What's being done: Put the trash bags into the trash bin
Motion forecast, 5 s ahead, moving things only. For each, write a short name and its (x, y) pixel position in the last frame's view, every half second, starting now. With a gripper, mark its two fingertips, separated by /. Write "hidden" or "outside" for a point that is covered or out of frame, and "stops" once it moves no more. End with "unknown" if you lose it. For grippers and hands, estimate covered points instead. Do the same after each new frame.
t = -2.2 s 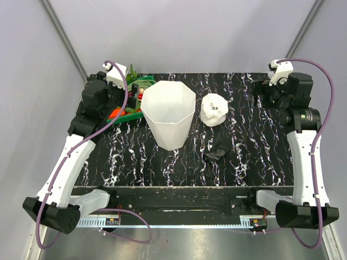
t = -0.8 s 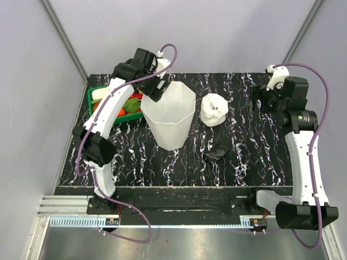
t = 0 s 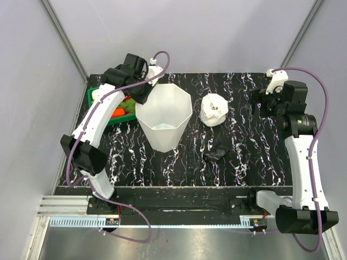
white octagonal trash bin: (164, 115) (132, 117) (128, 117) stops
robot's left gripper: (143, 101)/(144, 102) (110, 108)/(110, 109) (100, 107)/(113, 114) (106, 78)/(125, 93) (183, 108)/(189, 129) (215, 139)/(216, 158) (217, 148)/(217, 166) (217, 148)/(218, 163) (215, 149)/(215, 155) (213, 148)/(213, 151) (205, 140)/(205, 140)
robot's right gripper: (247, 105)/(268, 102) (240, 119)/(259, 112) (236, 148)/(250, 137) (237, 147)/(252, 136) (244, 139)/(261, 133) (258, 133)/(278, 133) (261, 133)/(280, 135) (260, 133)/(279, 134) (259, 133)/(278, 134) (259, 133)/(277, 134) (252, 136)/(269, 136)

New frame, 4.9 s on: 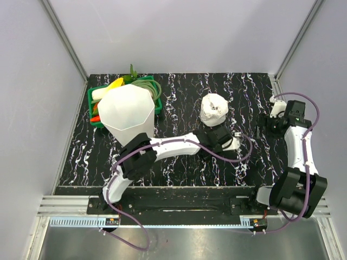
black trash bag roll: (213, 151) (207, 147) (205, 147) (201, 146) stops
robot's left gripper: (207, 143)/(207, 143) (194, 130)/(194, 130) (190, 134)/(190, 134) (187, 133)/(187, 133) (185, 135)/(185, 135) (186, 133)/(186, 133) (186, 133)/(186, 133) (186, 135)/(186, 135) (185, 138)/(185, 138) (178, 134)/(178, 134) (177, 136)/(177, 136)
robot's right gripper: (255, 135)/(272, 135) (243, 141)/(256, 138) (234, 144)/(246, 139) (223, 143)/(235, 138) (214, 145)/(227, 142) (207, 148)/(220, 144) (204, 145)/(217, 142) (208, 144)/(222, 140) (214, 144)/(227, 139) (226, 144)/(240, 140) (214, 150)/(226, 145)

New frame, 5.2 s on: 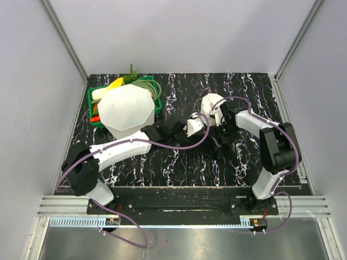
black trash bag roll: (202, 145) (203, 144) (203, 144) (202, 143) (201, 144) (200, 144) (197, 144) (194, 145) (193, 146) (194, 146) (190, 148)
robot's left gripper: (178, 135)/(178, 135) (169, 133)/(169, 133) (166, 135)/(166, 135) (157, 136)/(157, 136) (155, 139)/(155, 139) (155, 142)/(155, 142) (146, 140)/(146, 140) (144, 143)/(144, 143) (148, 146)/(148, 146) (143, 147)/(143, 147) (136, 151)/(136, 151)
robot's right gripper: (216, 149)/(229, 144) (230, 142)/(244, 138) (222, 148)/(235, 143) (235, 143)/(249, 138) (231, 142)/(244, 138) (228, 145)/(240, 141) (236, 142)/(249, 138) (234, 139)/(247, 135) (219, 143)/(231, 138) (226, 142)/(239, 137) (236, 142)/(249, 137)

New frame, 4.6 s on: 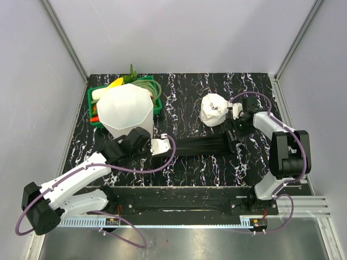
black trash bag roll: (194, 146) (189, 149) (187, 149) (184, 150) (183, 151) (183, 151) (183, 151) (183, 152) (183, 152) (185, 156) (188, 157)
robot's left gripper: (143, 148)/(143, 148) (136, 151)/(136, 151) (141, 153)/(142, 156) (159, 136)/(163, 148) (179, 138)/(183, 151) (181, 140)/(185, 155) (183, 146)/(185, 157) (185, 152)/(185, 152) (185, 151)/(185, 151) (176, 150)/(176, 150) (178, 139)/(182, 152)
robot's right gripper: (230, 140)/(243, 136) (236, 142)/(249, 137) (231, 140)/(243, 136) (229, 142)/(241, 137) (227, 142)/(239, 138) (224, 142)/(236, 138) (225, 145)/(237, 141) (224, 145)/(237, 142) (221, 147)/(234, 143) (229, 144)/(243, 140) (233, 143)/(247, 139)

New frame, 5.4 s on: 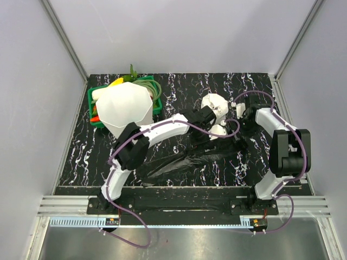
black trash bag roll: (191, 159) (191, 158) (191, 158) (182, 157) (179, 157) stops
robot's left gripper: (196, 140)/(200, 156) (199, 146)/(202, 161) (198, 153)/(198, 153) (182, 147)/(182, 147) (175, 140)/(176, 143) (180, 138)/(182, 153) (192, 142)/(193, 157) (191, 142)/(193, 157) (191, 142)/(193, 157) (191, 142)/(193, 157) (192, 149)/(192, 149)
robot's right gripper: (235, 141)/(249, 137) (236, 142)/(249, 138) (237, 141)/(251, 138) (234, 142)/(247, 140) (235, 144)/(247, 142) (231, 143)/(243, 141) (221, 141)/(233, 138) (219, 141)/(231, 138) (222, 141)/(229, 139) (223, 141)/(228, 139) (225, 140)/(226, 140)

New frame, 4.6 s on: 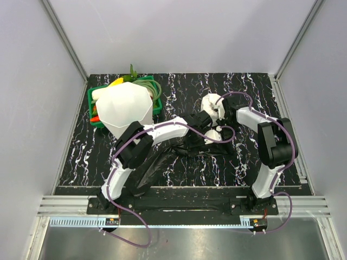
black trash bag roll: (177, 158) (176, 157) (176, 156) (176, 153) (175, 149) (184, 148) (188, 148) (186, 150) (185, 151) stops
robot's left gripper: (191, 143)/(193, 156) (192, 148)/(192, 148) (192, 146)/(192, 146) (189, 136)/(189, 136) (191, 130)/(191, 130) (191, 107)/(191, 107) (195, 123)/(201, 137) (205, 136)/(209, 152) (209, 134)/(211, 150) (211, 149)/(211, 149) (212, 150)/(212, 150)
robot's right gripper: (224, 141)/(227, 140) (226, 140)/(226, 140) (229, 139)/(230, 138) (226, 134)/(227, 133) (222, 132)/(223, 132) (241, 128)/(242, 127) (239, 134)/(240, 134) (234, 143)/(235, 143) stops

